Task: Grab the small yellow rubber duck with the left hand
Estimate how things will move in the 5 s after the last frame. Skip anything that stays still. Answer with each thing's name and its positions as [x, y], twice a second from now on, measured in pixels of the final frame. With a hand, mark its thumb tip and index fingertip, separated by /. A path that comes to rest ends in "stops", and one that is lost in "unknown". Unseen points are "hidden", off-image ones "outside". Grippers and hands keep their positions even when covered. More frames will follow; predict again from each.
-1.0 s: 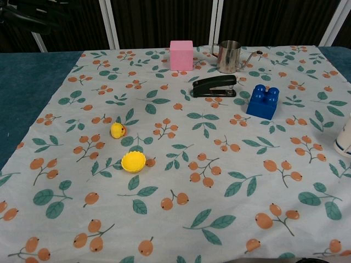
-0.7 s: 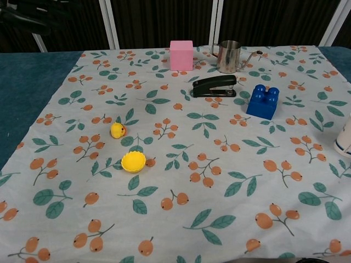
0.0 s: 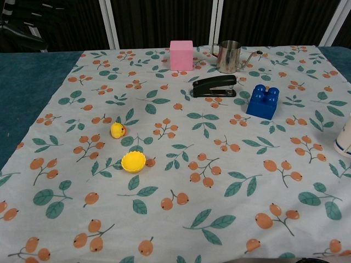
small yellow rubber duck: [118, 130] [118, 130] [118, 130] [118, 130] [118, 130] [118, 131] [117, 131] [120, 123] [128, 124] [131, 149] [134, 159]
left robot hand: [47, 46]/[67, 24] [39, 74]/[67, 30] [58, 125]/[80, 87] [86, 133]/[100, 108] [107, 136]/[114, 118] [114, 138]/[118, 124] [114, 137]/[117, 125] [117, 129]/[119, 116] [123, 131]/[128, 117] [125, 156]/[132, 141] [129, 163]/[135, 150]

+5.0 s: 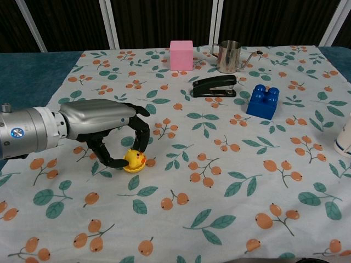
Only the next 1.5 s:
left robot hand: [129, 163]/[135, 150] [129, 159]/[146, 138] [109, 125]/[136, 78] [30, 74]/[33, 3]

